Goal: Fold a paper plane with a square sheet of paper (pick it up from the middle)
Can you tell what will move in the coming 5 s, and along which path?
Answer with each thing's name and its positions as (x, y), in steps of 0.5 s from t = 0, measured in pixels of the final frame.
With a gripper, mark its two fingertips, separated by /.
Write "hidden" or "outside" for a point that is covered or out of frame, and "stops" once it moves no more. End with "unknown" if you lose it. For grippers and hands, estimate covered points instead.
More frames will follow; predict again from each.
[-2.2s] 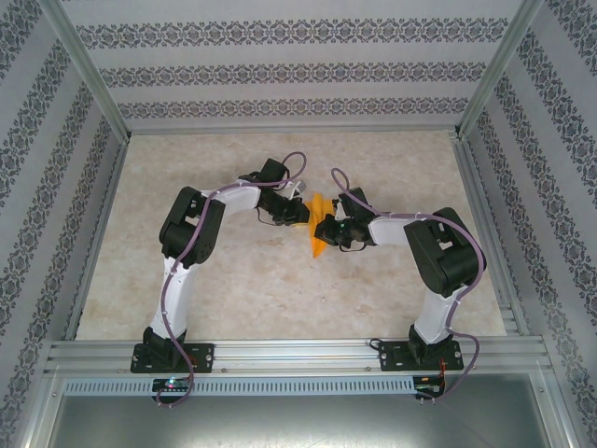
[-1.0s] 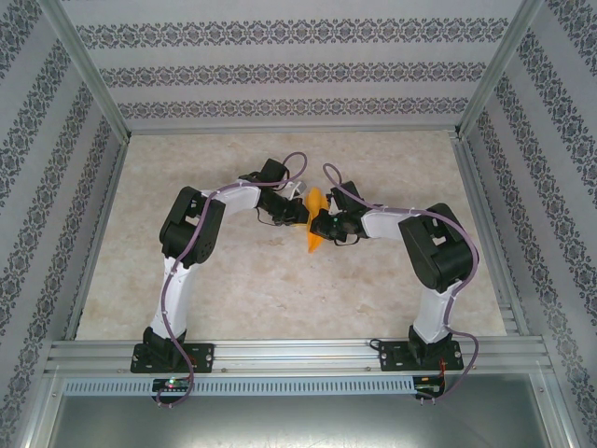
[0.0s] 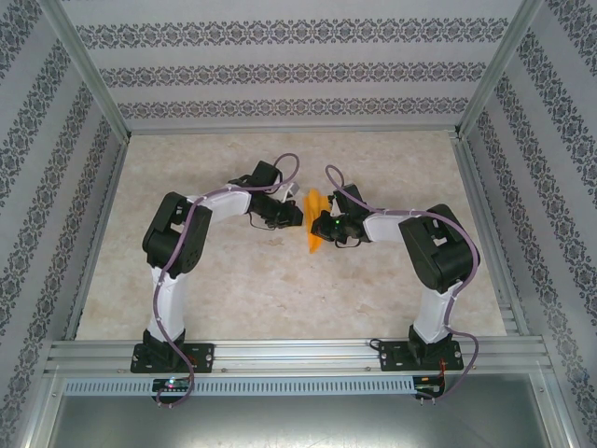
robot's left gripper: (300, 225)/(303, 225) (308, 231)/(309, 231) (308, 233)/(308, 233) (308, 233)/(308, 233) (308, 233)/(308, 233) (307, 233)/(308, 233) (304, 231)/(307, 230) (300, 211)/(307, 209) (305, 206)/(312, 204) (306, 212)/(310, 211) (305, 210)/(307, 210)

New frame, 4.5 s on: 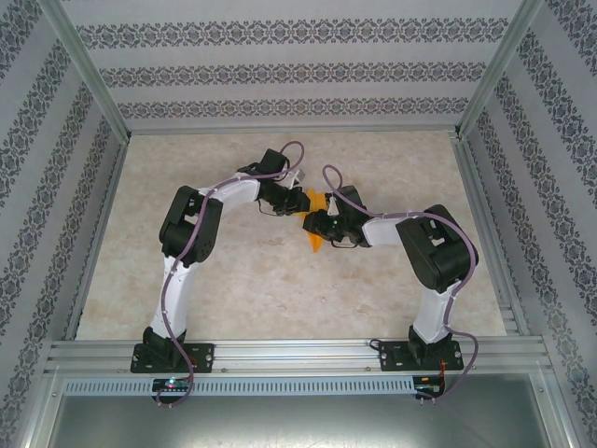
robot's left gripper: (306, 212)/(310, 211) (305, 210)/(307, 210) (304, 212)/(305, 212) (303, 212)/(303, 212) (303, 212)/(303, 212) (303, 212)/(303, 212) (303, 205)/(307, 205) (296, 194)/(302, 194) (309, 218)/(312, 218) (308, 227)/(310, 227) (308, 225)/(310, 225)
robot's right gripper: (305, 226)/(312, 229) (305, 226)/(312, 229) (306, 226)/(312, 229) (309, 231)/(316, 234) (307, 237)/(310, 239) (306, 240)/(309, 241) stops

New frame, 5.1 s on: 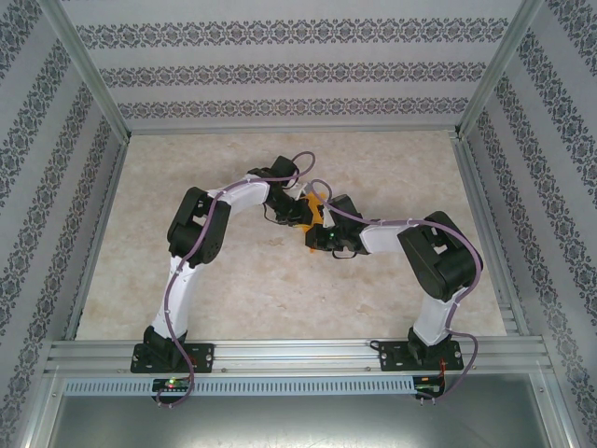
robot's right gripper: (307, 242)/(308, 243) (308, 248)/(310, 249) (309, 257)/(310, 257) (321, 250)/(323, 250) (318, 223)/(319, 224) (315, 215)/(315, 216) (316, 211)/(317, 211) (318, 197)/(319, 197) (314, 200)/(315, 200) stops

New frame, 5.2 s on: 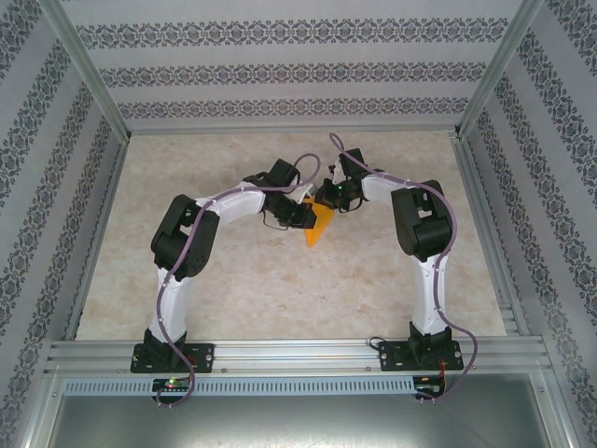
robot's left gripper: (314, 227)/(315, 227) (310, 239)/(311, 239) (308, 240)/(309, 240) (308, 240)/(308, 240) (307, 240)/(308, 240) (307, 240)/(307, 240) (307, 240)/(307, 240) (307, 240)/(308, 240) (306, 243)/(307, 243) stops
robot's right gripper: (317, 202)/(317, 203) (317, 202)/(318, 203) (317, 206)/(319, 207) (308, 222)/(310, 223) (313, 212)/(315, 213) (315, 203)/(316, 204) (323, 186)/(324, 187) (327, 185)/(331, 188) (316, 195)/(325, 200) (312, 204)/(321, 209) (307, 203)/(313, 207)

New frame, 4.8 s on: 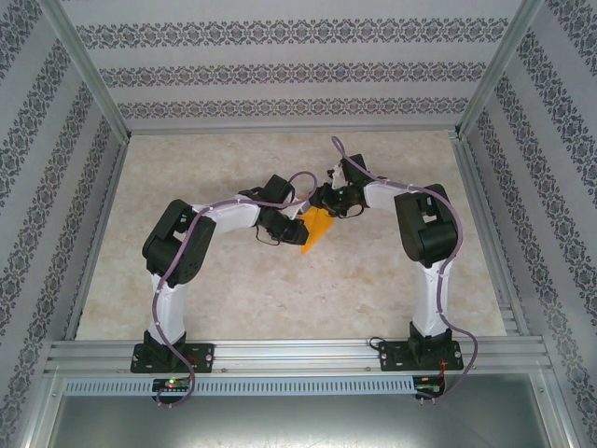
folded orange paper: (314, 217) (312, 215) (310, 211) (307, 202) (304, 192) (298, 185) (284, 187) (269, 189) (277, 207) (291, 230) (293, 234)
robot's left gripper: (304, 242)/(307, 243) (297, 234)/(305, 236) (277, 234)/(293, 234) (283, 225)/(296, 219) (292, 217)/(298, 211) (295, 214)/(295, 214) (278, 206)/(278, 206) (243, 212)/(243, 212) (264, 242)/(266, 243) (278, 255)/(287, 266) (291, 246)/(308, 261)
robot's right gripper: (308, 204)/(316, 209) (306, 205)/(308, 207) (302, 194)/(302, 194) (301, 176)/(301, 176) (301, 171)/(301, 171) (300, 171)/(300, 171) (320, 177)/(328, 187) (336, 193)/(349, 201) (341, 205)/(355, 215) (344, 203)/(356, 213) (330, 210)/(339, 217)

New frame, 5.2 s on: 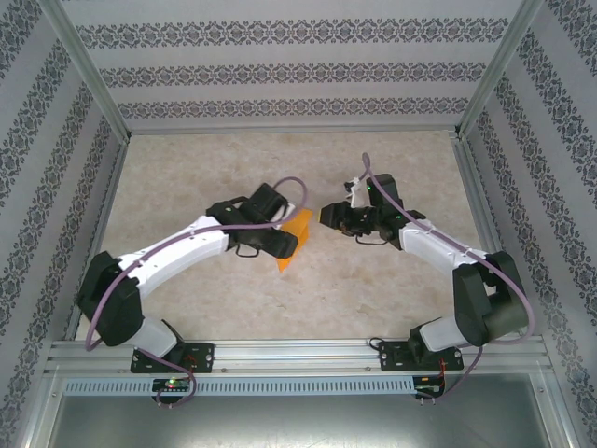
robot's left gripper: (272, 236)/(291, 247) (243, 237)/(262, 235) (248, 234)/(265, 230) (253, 237)/(269, 232) (263, 239)/(276, 233) (277, 240)/(288, 234) (284, 237)/(288, 235) (283, 237)/(283, 237) (283, 239)/(284, 239) (282, 242)/(284, 242) (282, 239)/(289, 237)
robot's right gripper: (317, 219)/(324, 223) (284, 241)/(287, 241) (287, 248)/(289, 248) (296, 252)/(296, 252) stops

